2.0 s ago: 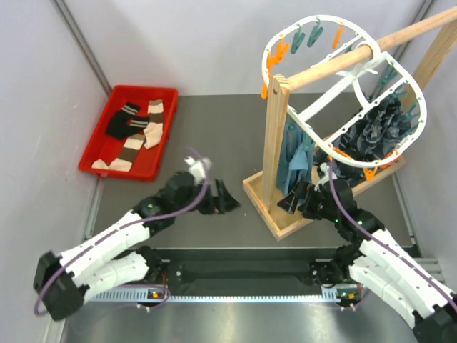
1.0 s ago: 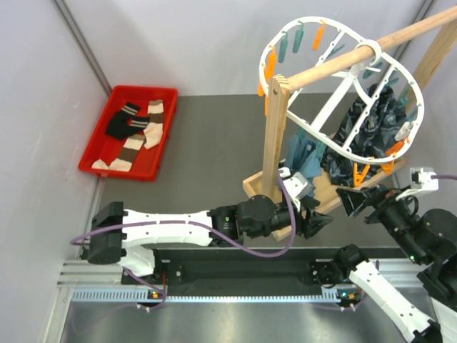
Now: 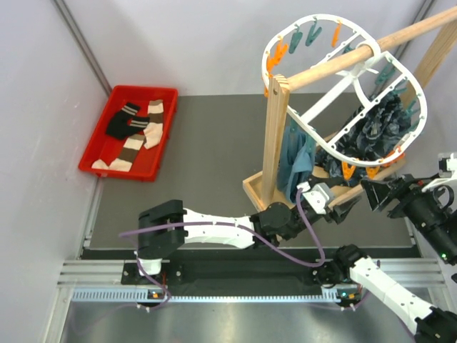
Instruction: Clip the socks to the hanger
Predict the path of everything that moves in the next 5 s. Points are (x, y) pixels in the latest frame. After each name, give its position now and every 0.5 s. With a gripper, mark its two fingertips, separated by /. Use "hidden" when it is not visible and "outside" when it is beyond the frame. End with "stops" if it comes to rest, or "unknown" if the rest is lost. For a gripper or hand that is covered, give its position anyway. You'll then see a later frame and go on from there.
orange clothes peg: (348, 170) (346, 161) (347, 163) (346, 162) (346, 163) (347, 165) (349, 167) (356, 165) (359, 164) (353, 172) (351, 173)
robot's left gripper: (345, 178)/(361, 196) (352, 165)/(367, 180) (353, 169)/(363, 178) (352, 176)/(361, 186) (342, 176)/(355, 190) (341, 169)/(355, 191) (353, 169)/(358, 175) (359, 172)/(362, 176) (358, 172)/(361, 175) (351, 169)/(366, 186) (279, 199)/(296, 212)
robot's right gripper: (364, 179)/(384, 178) (356, 179)/(373, 177) (355, 173)/(371, 172) (345, 166)/(359, 166) (352, 162)/(355, 162) (355, 163)/(355, 163) (356, 165)/(356, 165) (355, 166)/(374, 165) (347, 165)/(364, 164) (360, 163)/(360, 163) (357, 165)/(357, 165)

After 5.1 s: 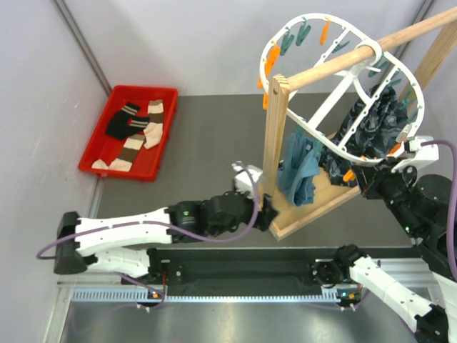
white oval clip hanger: (342, 89) (342, 86) (343, 84) (344, 83) stops
brown and cream striped sock: (154, 124) (154, 124) (154, 124) (154, 124) (154, 125) (154, 125) (154, 126) (153, 127) (149, 126) (144, 132) (142, 143)
orange clothes peg: (351, 174) (346, 174) (343, 175) (343, 175) (340, 176) (338, 176) (337, 176) (336, 176) stops
robot's left gripper: (259, 201)/(277, 211) (177, 180)/(199, 176) (161, 120)/(178, 113) (157, 113)/(171, 108) (154, 104)/(165, 97) (147, 104)/(157, 97) (150, 116)/(155, 110) (149, 116)/(149, 116) (145, 107)/(145, 107) (137, 108)/(137, 108) (133, 136)/(133, 136)
robot's right gripper: (357, 165)/(358, 165) (353, 166)/(353, 166) (347, 166)/(347, 166) (349, 167)/(349, 167) (345, 168)/(345, 168) (343, 168)/(343, 168) (342, 168)/(342, 168) (341, 168)/(341, 168) stops

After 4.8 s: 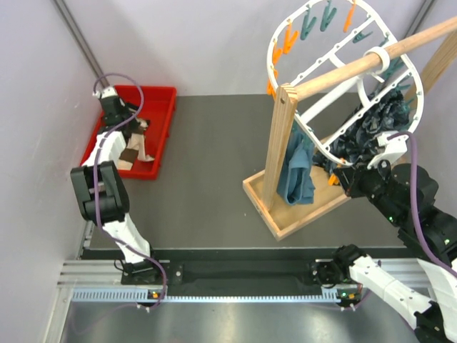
white oval clip hanger: (346, 81) (344, 81) (343, 79) (342, 77) (341, 76) (340, 75) (334, 76) (322, 78) stops
brown and cream striped sock: (141, 141) (143, 145) (145, 148) (146, 149) (147, 149) (154, 122) (206, 195) (264, 226) (287, 230) (289, 217) (292, 213)
orange clothes peg: (334, 178) (333, 177) (332, 176) (329, 175) (329, 174) (327, 173) (321, 174) (316, 178) (315, 181) stops
robot's left gripper: (134, 122)/(134, 122) (124, 142)/(134, 137) (133, 117)/(141, 114) (147, 131)/(154, 129) (151, 127)/(151, 127) (146, 107)/(146, 107) (211, 153)/(211, 153) (273, 211)/(273, 211) (298, 207)/(298, 207) (297, 200)/(297, 200) (298, 198)/(298, 198)
robot's right gripper: (338, 169)/(338, 169) (337, 169)/(337, 168) (335, 168)/(335, 168) (333, 167)/(333, 167) (332, 166)/(333, 166) (331, 166)/(332, 166) (326, 165)/(326, 165) (318, 169)/(318, 169) stops

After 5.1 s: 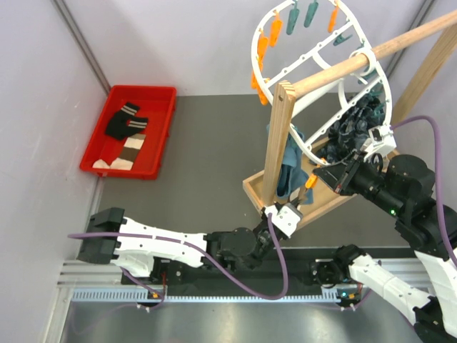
white oval clip hanger: (321, 81) (321, 81) (321, 81) (328, 82) (339, 84) (338, 89) (336, 91) (337, 91) (337, 91) (337, 91) (335, 88)
brown and cream striped sock: (293, 213) (297, 212) (298, 209) (299, 209) (308, 205) (326, 200) (324, 206) (331, 201) stops
orange clothes peg: (312, 180) (311, 179) (311, 179) (312, 176) (317, 170) (329, 170) (338, 178) (337, 175) stops
robot's left gripper: (299, 199)/(299, 199) (303, 198)/(303, 198) (305, 193)/(305, 193) (305, 192)/(305, 192) (297, 187)/(311, 197) (307, 192)/(320, 206) (346, 210)/(358, 228) (352, 174)/(371, 192) (361, 173)/(375, 187) (363, 177)/(370, 183) (362, 178)/(368, 183)
robot's right gripper: (318, 170)/(318, 170) (316, 170)/(316, 170) (316, 170)/(317, 170) (313, 171)/(319, 171) (310, 175)/(326, 175) (331, 177)/(347, 174) (365, 170)/(380, 168) (366, 173)/(381, 171) (365, 175)/(379, 175) (354, 179)/(371, 179) (356, 172)/(371, 173)

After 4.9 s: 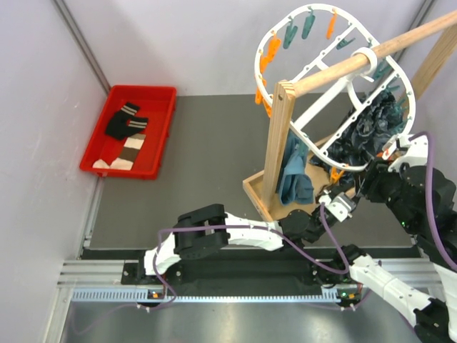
brown and cream striped sock: (330, 200) (331, 199) (330, 199) (320, 197) (317, 197) (315, 198) (315, 199) stops
orange clothes peg: (336, 174) (337, 172) (333, 171) (326, 159) (326, 161) (326, 163) (326, 163) (324, 164) (318, 167) stops
robot's left gripper: (362, 178)/(368, 183) (359, 177)/(365, 182) (339, 178)/(356, 194) (344, 172)/(357, 189) (348, 180)/(355, 189) (349, 182)/(352, 186) (350, 182)/(353, 186) (342, 178)/(355, 193) (279, 193)/(292, 207) (170, 168)/(192, 170) (128, 133)/(146, 127)
robot's right gripper: (357, 173)/(373, 173) (359, 170)/(365, 171) (355, 171)/(361, 171) (343, 174)/(347, 173) (347, 174)/(347, 174) (346, 175)/(359, 174) (338, 175)/(349, 174) (343, 171)/(343, 171) stops

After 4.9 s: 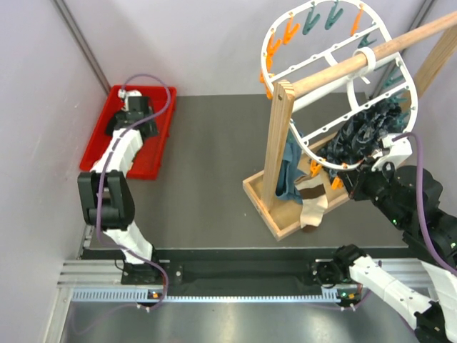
brown and cream striped sock: (124, 156) (124, 156) (125, 157) (129, 157) (142, 153) (145, 138) (142, 141) (148, 148) stops
black sock with striped cuff: (131, 126) (131, 126) (132, 127) (137, 133) (144, 134) (137, 116) (132, 121) (134, 142) (134, 146) stops
orange clothes peg: (316, 168) (314, 168) (314, 168) (313, 167) (312, 166) (312, 166) (312, 166) (312, 166) (310, 166) (308, 163) (307, 162)
orange clothes peg: (337, 182) (336, 182) (336, 182) (335, 182) (333, 181) (333, 182) (333, 183) (332, 182) (331, 182) (329, 180) (328, 179)
robot's left gripper: (132, 138)/(150, 133) (131, 135)/(142, 132) (129, 135)/(138, 133) (134, 137)/(134, 137) (150, 133)/(150, 133) (133, 111)/(133, 111) (140, 125)/(140, 125) (134, 130)/(138, 122) (141, 134)/(147, 129) (154, 137)/(160, 134) (153, 132)/(153, 132)
robot's right gripper: (342, 171)/(342, 171) (341, 172)/(341, 172) (340, 172)/(340, 172) (339, 172)/(339, 172) (336, 170)/(337, 170) (337, 171)/(337, 171) (338, 172)/(338, 172) (337, 171)/(337, 171) (335, 171)/(335, 171) (333, 169)/(333, 169) (331, 168)/(331, 168)

